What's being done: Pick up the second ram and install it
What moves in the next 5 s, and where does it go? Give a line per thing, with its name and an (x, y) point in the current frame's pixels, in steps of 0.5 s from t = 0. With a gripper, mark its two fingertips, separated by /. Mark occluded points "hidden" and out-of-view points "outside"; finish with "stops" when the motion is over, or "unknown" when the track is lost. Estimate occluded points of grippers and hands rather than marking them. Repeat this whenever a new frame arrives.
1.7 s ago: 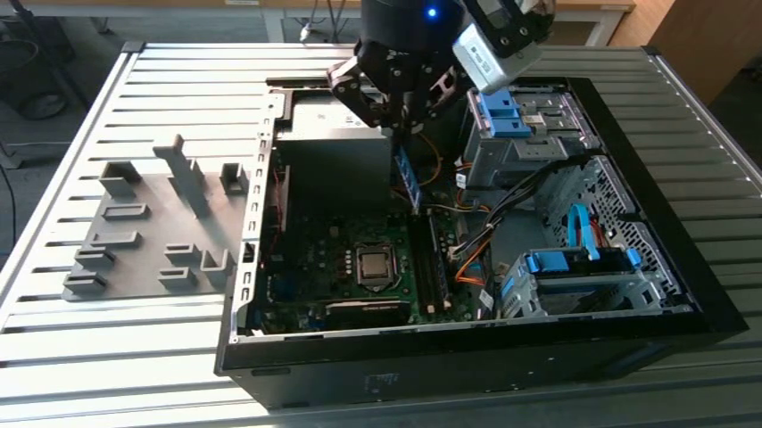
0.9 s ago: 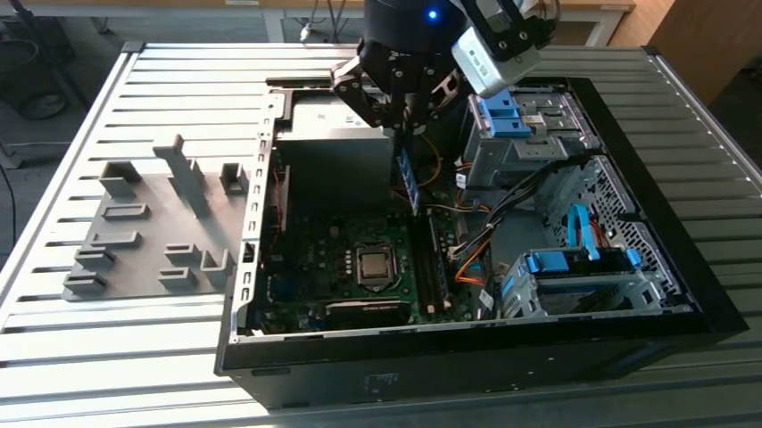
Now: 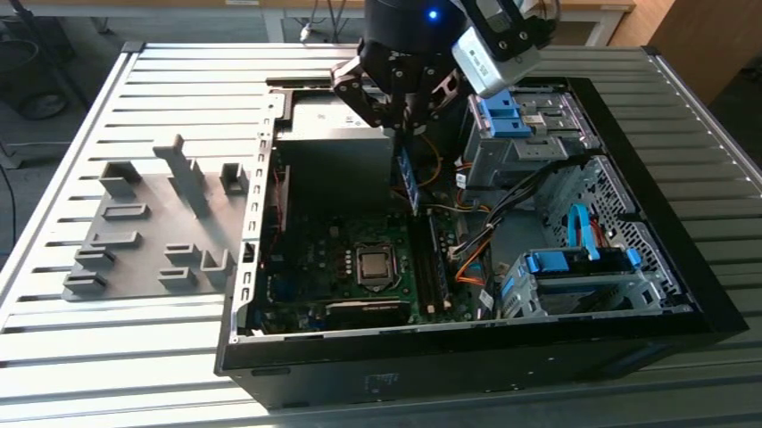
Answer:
blue RAM stick: (408, 178) (412, 179) (416, 180) (420, 180) (424, 181) (424, 184) (425, 187) (425, 193) (425, 204) (426, 210) (426, 213)
gripper: (401, 153)/(397, 153) (408, 153)/(404, 153) (416, 154)/(412, 154) (416, 155)/(412, 155) (416, 155)/(412, 155) (416, 155)/(412, 155) (418, 158)/(414, 158) (419, 166)/(415, 166) (419, 174)/(415, 174) (419, 180)/(415, 180) (422, 186)/(418, 186)

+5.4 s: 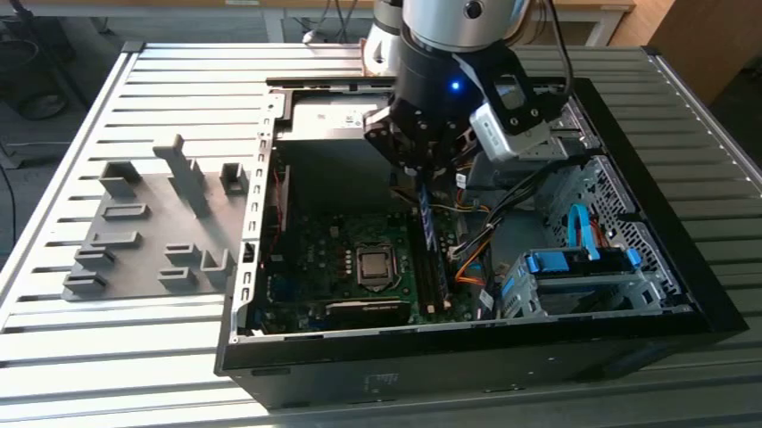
blue RAM stick: (426, 215) (428, 223) (428, 228) (429, 232) (429, 236) (429, 237) (429, 238) (429, 240) (428, 242) stops
gripper: (422, 189)/(418, 189) (424, 195)/(421, 195) (424, 201)/(421, 201) (424, 204)/(420, 204) (425, 209)/(421, 209) (425, 213)/(421, 213) (425, 214)/(421, 214) (425, 214)/(421, 214) (425, 214)/(421, 214) (424, 217)/(421, 217) (423, 223)/(420, 223)

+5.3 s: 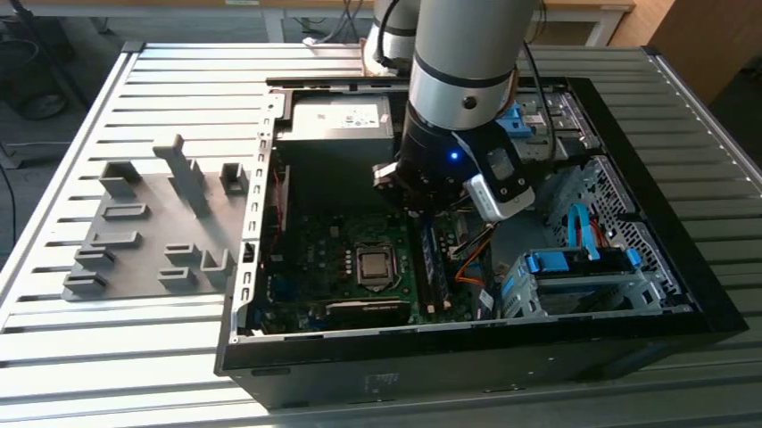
gripper: (423, 225)/(420, 225) (425, 229)/(422, 229) (425, 234)/(422, 234) (425, 240)/(421, 240) (424, 244)/(421, 244) stops

